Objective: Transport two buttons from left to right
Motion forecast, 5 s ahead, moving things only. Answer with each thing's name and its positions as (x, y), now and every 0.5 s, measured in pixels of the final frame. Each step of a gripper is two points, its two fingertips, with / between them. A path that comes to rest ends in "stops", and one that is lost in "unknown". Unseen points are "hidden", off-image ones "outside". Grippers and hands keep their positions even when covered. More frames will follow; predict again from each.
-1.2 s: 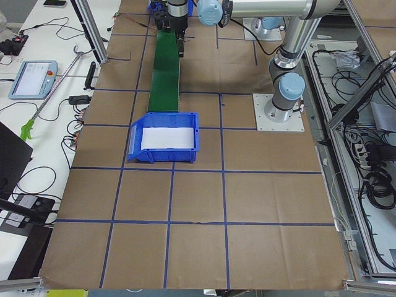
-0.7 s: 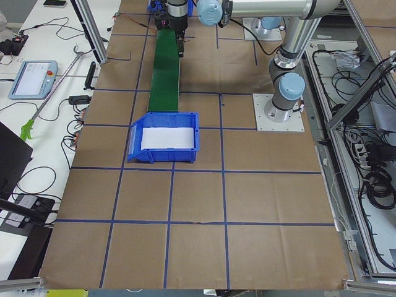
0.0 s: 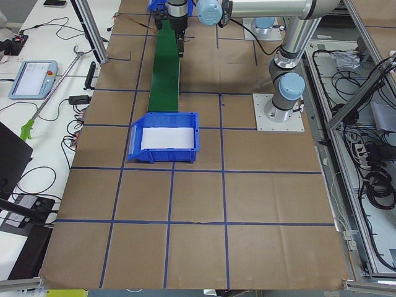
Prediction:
robot's right gripper: outside outside outside outside (168, 2)/outside (168, 2)/outside outside outside outside outside outside

